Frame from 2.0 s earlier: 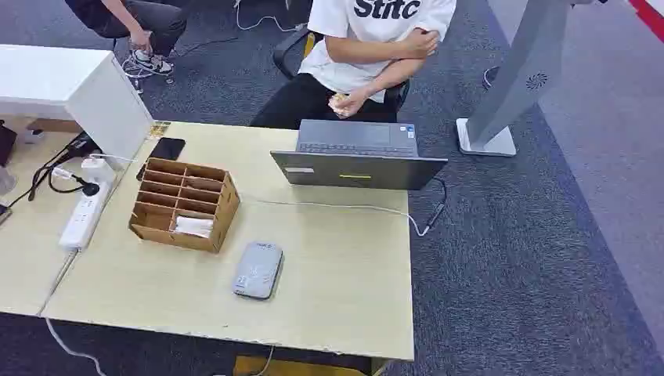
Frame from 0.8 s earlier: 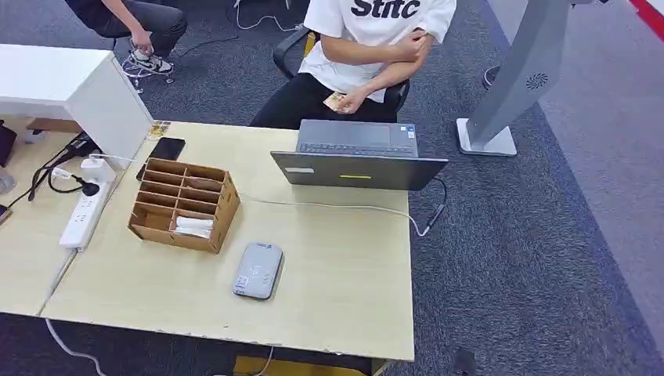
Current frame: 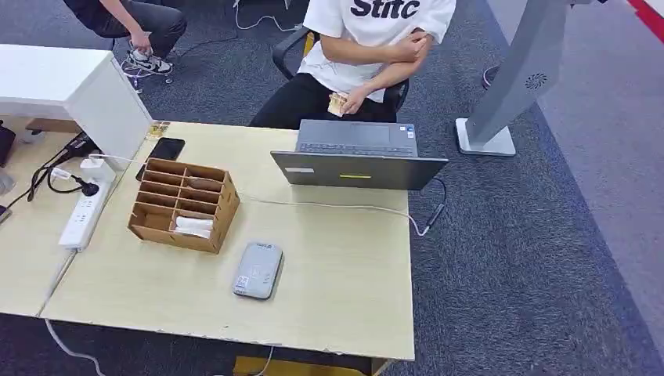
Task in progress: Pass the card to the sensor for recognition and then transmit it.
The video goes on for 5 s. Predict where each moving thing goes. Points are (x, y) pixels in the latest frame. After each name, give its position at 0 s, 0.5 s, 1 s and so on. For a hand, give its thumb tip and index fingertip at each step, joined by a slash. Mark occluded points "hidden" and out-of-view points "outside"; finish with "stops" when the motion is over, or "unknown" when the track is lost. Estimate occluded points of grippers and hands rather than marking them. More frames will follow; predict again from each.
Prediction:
yellow printed card: (338, 104) (341, 105) (335, 97) (277, 77) (153, 70) (95, 100) (108, 108) (101, 104) (103, 109) (148, 127) (205, 159)
grey robot hand: outside outside outside (52, 136)/(0, 88) (50, 111)/(0, 60) (87, 117)/(12, 49) (105, 122)/(43, 56) (95, 112)/(86, 99) (94, 116)/(82, 103) (142, 136)/(131, 115) (198, 163)/(195, 145)
human hand on the left: (424, 39)/(426, 33) (423, 40)/(425, 36) (333, 92)/(332, 99) (273, 66)/(268, 70) (157, 54)/(150, 56) (112, 86)/(106, 82) (118, 106)/(111, 101) (131, 111)/(122, 107) (197, 139)/(190, 136) stops
human hand on the right: (343, 108)/(336, 111) (348, 110)/(339, 111) (337, 96)/(331, 102) (328, 101)/(321, 105) (315, 101)/(311, 107) (313, 101)/(309, 107) (314, 101)/(309, 107) (314, 101)/(310, 107) (315, 101)/(311, 107) (317, 105)/(312, 109) (324, 98)/(319, 109)

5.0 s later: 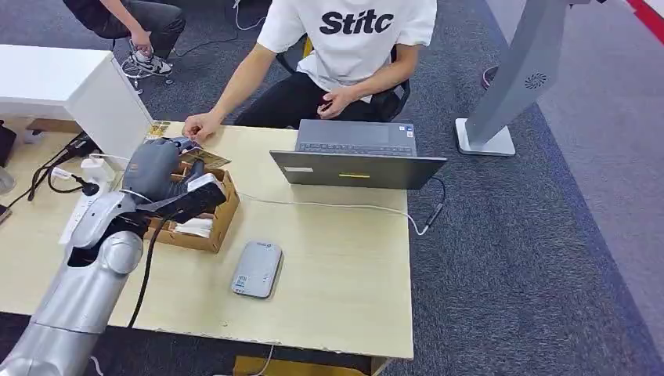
yellow printed card: (205, 159) (215, 173) (228, 191) (244, 208) (261, 227) (247, 233) (229, 228) (229, 231) (233, 231) (236, 231) (239, 232)
grey robot hand: (198, 163)/(195, 145) (210, 176)/(209, 157) (223, 194)/(226, 176) (240, 211)/(242, 193) (256, 231)/(260, 213) (243, 236)/(250, 219) (225, 234)/(236, 220) (225, 236)/(236, 221) (228, 236)/(237, 220) (232, 237)/(239, 220) (235, 239)/(241, 221)
bystander's hand: (150, 45)/(148, 53) (150, 45)/(148, 53) (150, 45)/(148, 53) (150, 45)/(148, 53) (150, 45)/(148, 53) (150, 45)/(148, 53) (150, 45)/(148, 53) (151, 45)/(149, 53) (151, 45)/(149, 53) (157, 37)/(156, 46) (171, 18)/(172, 28)

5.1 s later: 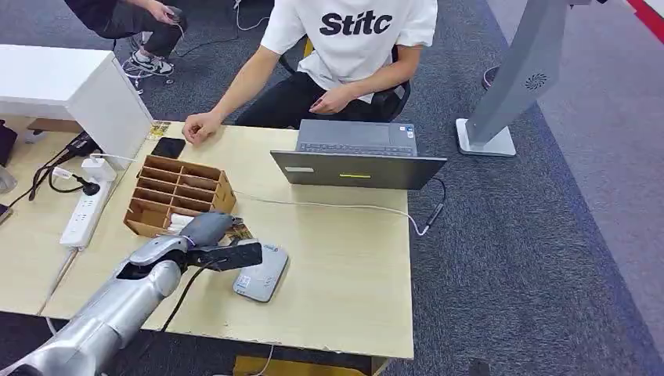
yellow printed card: (240, 233) (223, 191) (194, 132) (166, 111) (168, 111) (209, 125) (243, 138) (249, 148) stops
grey robot hand: (236, 239)/(242, 221) (216, 198)/(220, 178) (185, 140)/(183, 116) (160, 116)/(154, 95) (157, 120)/(152, 96) (170, 137)/(160, 85) (181, 155)/(166, 81) (176, 183)/(162, 111) (153, 234)/(142, 161) (139, 250)/(133, 176) (129, 257)/(127, 184)
human hand on the left: (195, 141)/(188, 138) (198, 139)/(189, 136) (198, 130)/(190, 131) (183, 107)/(183, 119) (173, 105)/(175, 117) (206, 118)/(203, 128) (235, 131)/(227, 139) (242, 140)/(233, 145) stops
bystander's hand: (174, 15)/(175, 24) (172, 13)/(172, 22) (169, 23)/(168, 32) (167, 28)/(165, 38) (163, 35)/(162, 44) (157, 39)/(155, 48) (152, 43)/(150, 51) (152, 43)/(150, 52) (154, 43)/(151, 51) (156, 42)/(153, 50) (162, 31)/(161, 42)

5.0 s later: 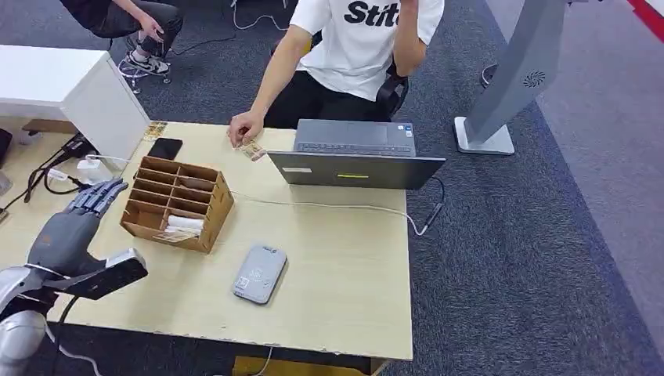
grey robot hand: (129, 257)/(127, 184) (125, 249)/(126, 184) (154, 220)/(146, 166) (161, 214)/(155, 159) (167, 208)/(162, 152) (168, 203)/(164, 144) (167, 211)/(176, 152) (166, 222)/(190, 164) (155, 234)/(181, 181) (141, 247)/(162, 200) (147, 257)/(163, 210)

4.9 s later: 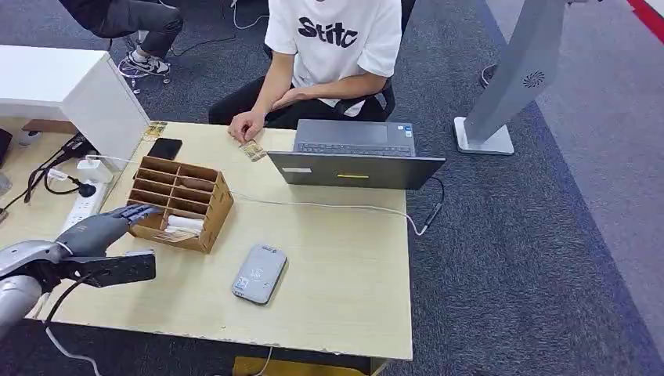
yellow printed card: (176, 236) (176, 236) hidden hidden (176, 236) (176, 236) (176, 236) (176, 236) (176, 257) (176, 308) (176, 321)
grey robot hand: (143, 256)/(162, 210) (161, 264)/(166, 209) (198, 267)/(202, 210) (208, 267)/(212, 208) (202, 260)/(206, 202) (192, 254)/(196, 197) (181, 252)/(185, 196) (168, 252)/(172, 199) (160, 245)/(161, 216) (159, 234)/(163, 223) (167, 228)/(172, 221)
human hand on the left: (248, 138)/(242, 142) (248, 138)/(243, 142) (248, 138)/(244, 142) (248, 138)/(244, 142) (248, 138)/(244, 142) (248, 138)/(244, 142) (248, 138)/(244, 142) (248, 138)/(244, 142) (248, 138)/(244, 142) (248, 138)/(243, 141) (273, 106)/(267, 111)

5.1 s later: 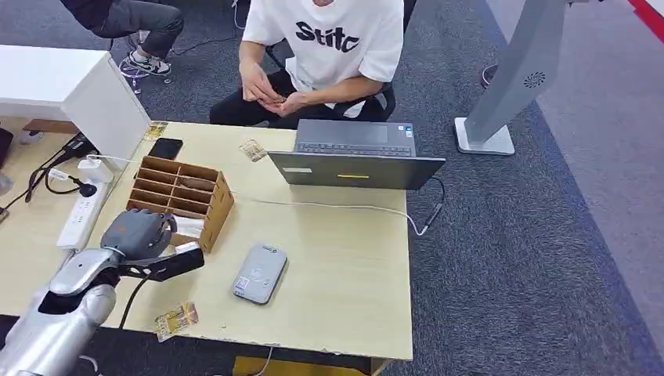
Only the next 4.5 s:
wooden desk organizer: (177, 204) (177, 204) (176, 205) (176, 205) (176, 205) (175, 206) (169, 214) (163, 223) stops
yellow printed card: (273, 103) (131, 199) hidden hidden (174, 237) (174, 237) hidden hidden hidden hidden
grey robot hand: (169, 227)/(174, 220) (187, 248)/(188, 190) (191, 250)/(195, 191) (192, 250)/(196, 191) (193, 249)/(197, 190) (187, 244)/(193, 208) (177, 239)/(185, 224) (172, 236)/(179, 228) (172, 227)/(179, 220) (172, 218)/(178, 211)
human hand on the left: (279, 98)/(273, 103) (117, 194)/(108, 199) (140, 222)/(127, 225) (161, 189)/(151, 192) (182, 156)/(175, 160) (190, 146)/(183, 148) (188, 150)/(182, 150) stops
human hand on the right: (279, 103)/(262, 104) (258, 107)/(254, 114) (245, 112)/(244, 118) (247, 111)/(246, 119) stops

